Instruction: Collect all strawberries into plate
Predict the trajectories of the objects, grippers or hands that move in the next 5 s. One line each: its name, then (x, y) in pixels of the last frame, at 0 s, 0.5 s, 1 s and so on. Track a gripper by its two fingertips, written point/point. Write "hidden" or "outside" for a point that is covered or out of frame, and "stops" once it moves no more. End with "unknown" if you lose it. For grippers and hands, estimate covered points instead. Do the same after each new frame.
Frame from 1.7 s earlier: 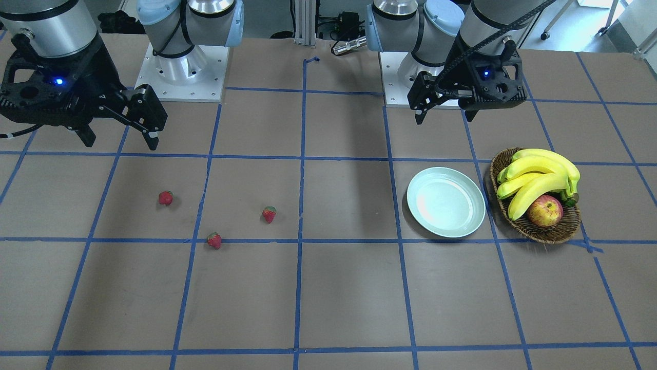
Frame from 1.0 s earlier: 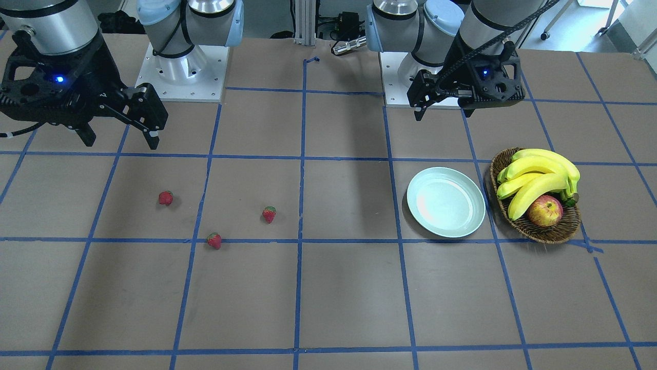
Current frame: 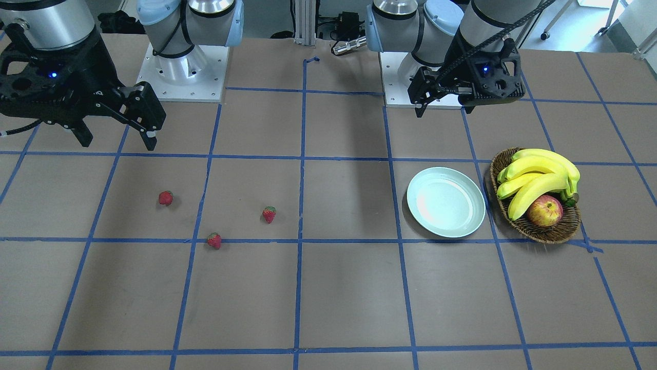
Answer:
red strawberry: (269, 214) (269, 214) (269, 214) (269, 214) (269, 214) (269, 214) (269, 214) (269, 214) (270, 218) (301, 221) (335, 225)
robot's left gripper: (464, 112)/(420, 115) (464, 111)/(420, 114) (464, 111)/(419, 114) (463, 112)/(419, 115) (463, 112)/(418, 115) (464, 111)/(420, 115) (474, 110)/(428, 115) (476, 109)/(431, 115) stops
robot's right gripper: (150, 146)/(91, 143) (149, 147)/(89, 144) (165, 152)/(108, 147) (219, 175)/(171, 170) (257, 196)/(219, 189) (279, 212)/(246, 203) (277, 216)/(254, 208) (278, 220)/(257, 214) (276, 223)/(265, 220) (318, 222)/(307, 218) (350, 226)/(336, 222)

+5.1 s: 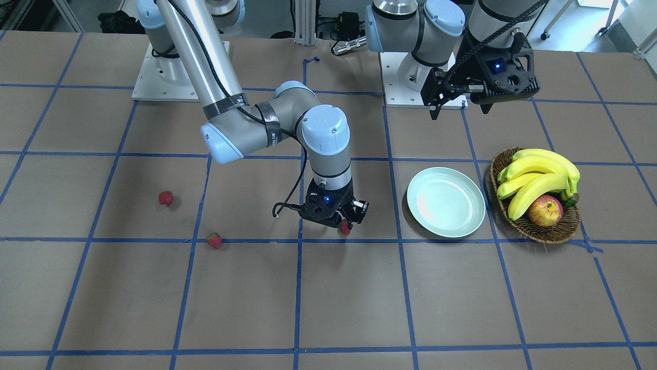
red strawberry: (214, 240) hidden hidden hidden (214, 240) (217, 238) (222, 235) (276, 215) (326, 198) (334, 204) (335, 206)
robot's left gripper: (481, 112)/(435, 118) (481, 116)/(434, 120) (493, 122)/(445, 127) (497, 125)/(450, 131) (500, 127)/(453, 133) (513, 133)/(466, 141) (526, 136)/(481, 144) (528, 132)/(483, 141) (533, 129)/(487, 138) (528, 120)/(482, 130) (523, 122)/(478, 130)
robot's right gripper: (350, 226)/(331, 221) (326, 226)/(289, 218) (262, 244)/(222, 241) (234, 244)/(194, 249) (231, 243)/(197, 248) (224, 245)/(204, 248) (226, 241)/(213, 242) (292, 218)/(280, 218) (337, 202)/(325, 202) (344, 201)/(325, 201) (346, 210)/(309, 210)

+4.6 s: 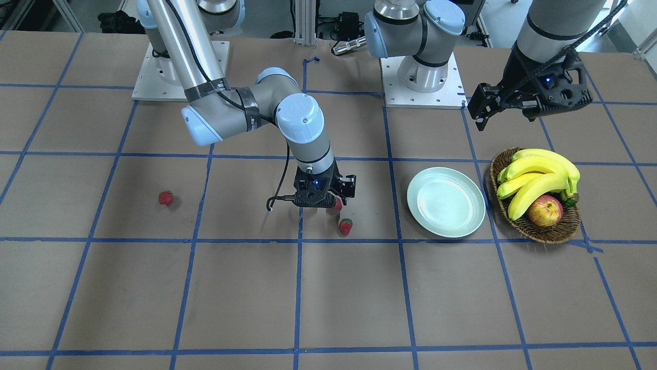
red strawberry: (165, 197) (165, 197) (165, 197) (165, 197) (165, 197) (165, 197) (165, 198) (184, 200) (244, 203) (304, 207) (313, 207)
robot's left gripper: (527, 120)/(481, 129) (523, 122)/(477, 130) (518, 122)/(474, 130) (517, 122)/(473, 130) (517, 122)/(472, 130) (518, 121)/(474, 129) (518, 119)/(473, 127) (517, 123)/(472, 130) (517, 127)/(473, 134) (520, 132)/(476, 139) (518, 134)/(474, 141)
robot's right gripper: (344, 202)/(322, 202) (343, 213)/(305, 213) (294, 224)/(251, 221) (226, 217)/(183, 214) (182, 210)/(143, 209) (179, 203)/(145, 201) (174, 201)/(158, 200) (184, 206)/(171, 206) (269, 212)/(256, 212) (320, 213)/(308, 212) (331, 208)/(311, 206)

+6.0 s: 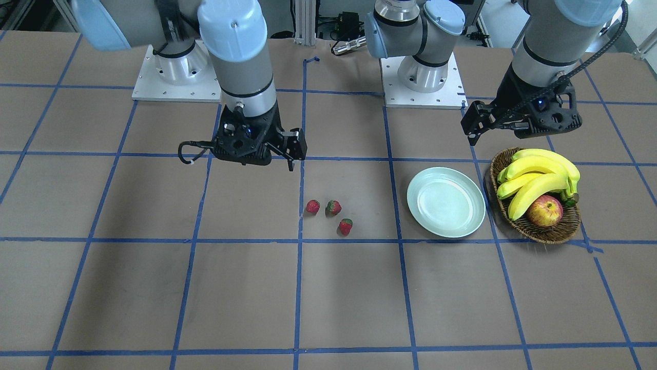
robot's left gripper: (517, 137)/(472, 144) (516, 138)/(471, 145) (517, 136)/(473, 142) (517, 136)/(472, 142) (477, 173)/(437, 175) (421, 214)/(382, 214) (389, 234)/(352, 231) (373, 234)/(338, 230) (370, 231)/(337, 227) (365, 229)/(334, 225) (357, 229)/(338, 226)
robot's right gripper: (290, 165)/(247, 160) (265, 103)/(212, 96) (235, 94)/(179, 88) (178, 105)/(119, 100) (153, 110)/(95, 107) (162, 132)/(105, 130) (182, 134)/(126, 132) stops

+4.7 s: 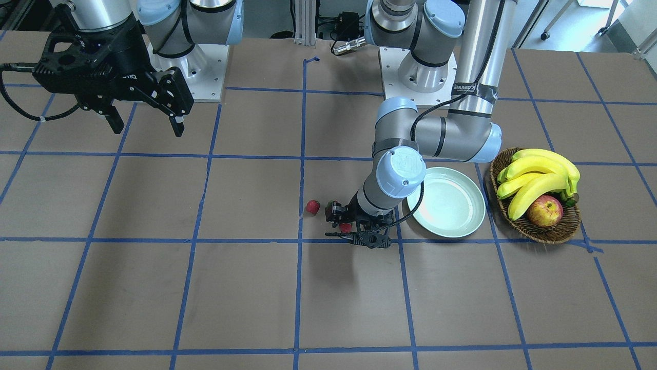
red strawberry: (345, 226) (347, 226) (395, 234) (434, 225) (463, 209) (449, 188) (445, 182) stops
robot's left gripper: (364, 229)/(334, 225) (354, 229)/(342, 228) (389, 238)/(376, 237) (459, 227)/(446, 227) (467, 210)/(456, 210) (468, 204)/(449, 205) (459, 211)/(425, 212) (398, 216)/(360, 213) (374, 212)/(339, 203) (363, 214)/(331, 200) (355, 215)/(325, 199)

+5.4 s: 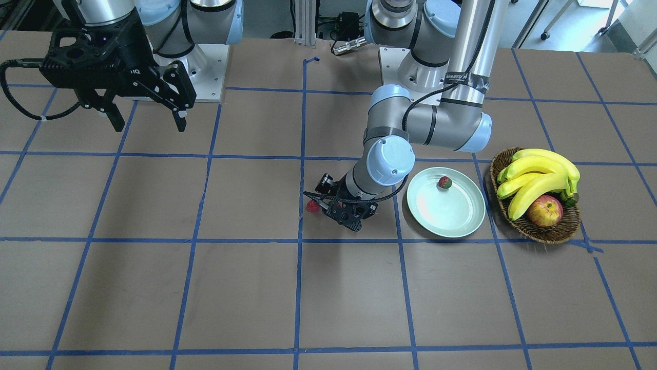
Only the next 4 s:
robot's left gripper: (347, 214)/(321, 198) (337, 210)/(326, 203) (346, 217)/(334, 210) (426, 228)/(412, 224) (467, 216)/(454, 212) (466, 209)/(452, 206) (475, 208)/(443, 201) (437, 211)/(403, 202) (375, 208)/(341, 196)

